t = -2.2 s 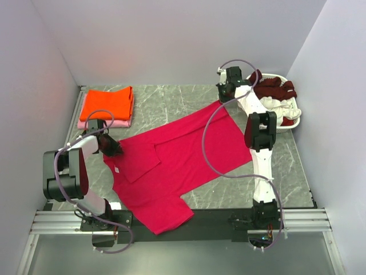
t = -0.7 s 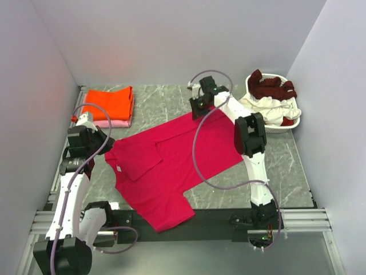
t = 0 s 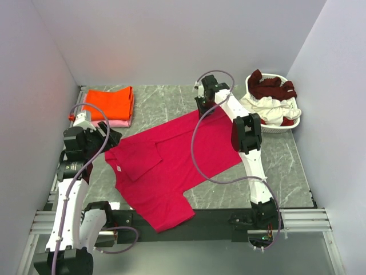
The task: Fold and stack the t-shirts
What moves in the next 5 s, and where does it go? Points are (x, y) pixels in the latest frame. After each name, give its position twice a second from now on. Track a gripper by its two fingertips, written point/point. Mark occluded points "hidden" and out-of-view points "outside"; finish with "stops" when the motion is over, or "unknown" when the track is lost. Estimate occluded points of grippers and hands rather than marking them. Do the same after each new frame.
robot's left gripper: (108, 139)/(120, 134) (112, 140)/(124, 135) (111, 142)/(123, 136) (111, 141)/(123, 136) (113, 143)/(125, 138) (113, 143)/(125, 138) (115, 143)/(126, 137) (116, 141)/(128, 136) (144, 137)/(156, 143) (168, 191)/(175, 196) (160, 214)/(165, 219)
robot's right gripper: (201, 119)/(201, 119) (210, 117)/(210, 117) (212, 118)/(218, 116) (224, 111)/(232, 108) (227, 113)/(233, 110) (227, 113)/(232, 111) (230, 112)/(230, 112) (233, 104)/(237, 103) (212, 103)/(221, 99) (213, 130)/(219, 119) (230, 144)/(236, 135)

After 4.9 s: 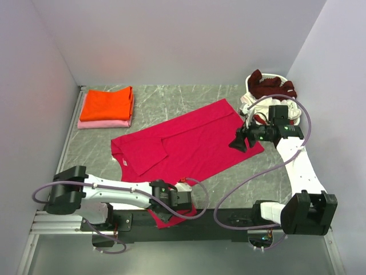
robot's left gripper: (160, 214)/(165, 218) (161, 221)/(166, 228) (158, 223)/(164, 229) (162, 222)/(162, 222) (158, 217)/(158, 217) (153, 222)/(153, 222) (149, 221)/(149, 221) (146, 226)/(146, 226) (147, 226)/(147, 226) (150, 224)/(150, 224) (155, 198)/(155, 198)
robot's right gripper: (229, 145)/(235, 135) (230, 145)/(236, 136) (231, 145)/(237, 136) (233, 148)/(239, 139) (248, 163)/(248, 151) (252, 163)/(250, 153) (253, 156)/(253, 156) (256, 176)/(255, 173) (261, 178)/(260, 171) (262, 172)/(262, 172) (257, 160)/(257, 160)

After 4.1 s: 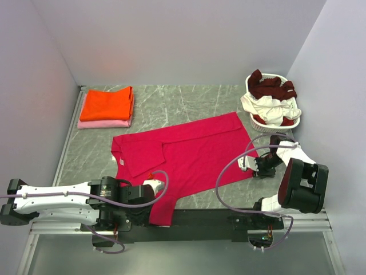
crimson t-shirt: (180, 162) (180, 159) (181, 156) (182, 152) (182, 150) (182, 149) stops
robot's left gripper: (148, 225)/(148, 225) (150, 221)/(150, 221) (156, 191)/(156, 191) (149, 170)/(149, 170) (141, 150)/(141, 150) (141, 138)/(141, 138) (143, 134)/(143, 134) (143, 130)/(143, 130) (146, 126)/(146, 126) (130, 122)/(141, 120) (123, 163)/(132, 157)
robot's right gripper: (261, 178)/(260, 172) (261, 172)/(261, 172) (255, 157)/(255, 157) (253, 141)/(253, 141) (249, 135)/(249, 135) (248, 135)/(248, 135) (249, 136)/(249, 136) (249, 136)/(249, 136) (245, 132)/(249, 129) (223, 144)/(226, 136) (244, 141)/(249, 137)

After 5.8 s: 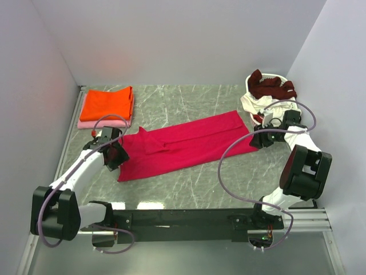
crimson t-shirt: (182, 147) (182, 147) (183, 147) (183, 147) (183, 147) (183, 147) (186, 149) (189, 153) (190, 157) stops
robot's left gripper: (118, 166)/(126, 160) (126, 171)/(126, 171) (127, 169)/(127, 169) (128, 170)/(128, 170) (128, 169)/(128, 169) (127, 169)/(127, 169) (125, 174)/(125, 174) (127, 181)/(127, 181) (130, 187)/(133, 185) (121, 162)/(131, 156) (103, 135)/(119, 131)
robot's right gripper: (250, 144)/(255, 141) (254, 145)/(260, 143) (254, 143)/(260, 141) (252, 143)/(256, 142) (252, 145)/(256, 144) (255, 143)/(255, 143) (262, 145)/(262, 145) (266, 154)/(266, 154) (268, 155)/(268, 155) (255, 148)/(259, 145) (171, 155)/(171, 147)

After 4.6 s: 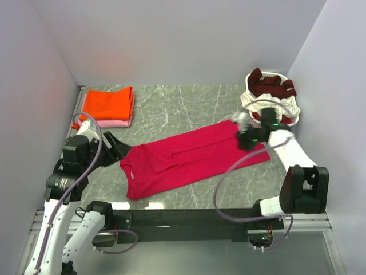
crimson t-shirt: (190, 158) (190, 158) (190, 158) (190, 158) (190, 158) (190, 158) (190, 158) (190, 158) (190, 158) (196, 151) (201, 140)
robot's left gripper: (118, 152)/(130, 147) (99, 139)/(116, 134) (85, 139)/(106, 132) (86, 140)/(106, 133) (86, 140)/(106, 133) (86, 140)/(106, 133) (86, 140)/(107, 133) (86, 140)/(107, 133) (87, 139)/(108, 132) (88, 139)/(108, 132) (90, 139)/(111, 132)
robot's right gripper: (238, 147)/(241, 143) (163, 158)/(162, 151) (158, 169)/(157, 163) (157, 174)/(156, 168) (159, 164)/(159, 164) (177, 139)/(181, 132) (175, 180)/(170, 170) (156, 137)/(159, 130) (157, 147)/(159, 142) (169, 137)/(169, 137) (193, 107)/(195, 107)

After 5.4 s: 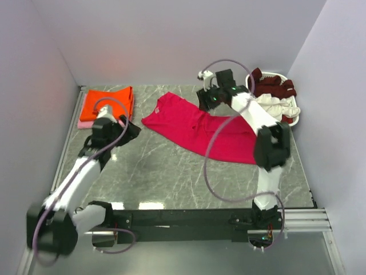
crimson t-shirt: (205, 131) (204, 130) (203, 128) (201, 125) (195, 141) (192, 151) stops
robot's left gripper: (128, 135)/(139, 129) (153, 128)/(159, 123) (152, 129)/(156, 125) (150, 119)/(152, 118) (139, 106)/(152, 101) (122, 108)/(140, 107) (175, 162)/(186, 172) (195, 212)/(200, 228) (198, 205)/(204, 218) (198, 206)/(202, 214) (198, 207)/(201, 211)
robot's right gripper: (199, 109)/(206, 104) (222, 160)/(226, 151) (225, 166)/(228, 156) (225, 160)/(226, 157) (196, 178)/(196, 178) (192, 167)/(192, 162) (227, 149)/(230, 142) (239, 194)/(234, 179) (241, 194)/(236, 179) (242, 192)/(236, 180) (238, 190)/(234, 184)

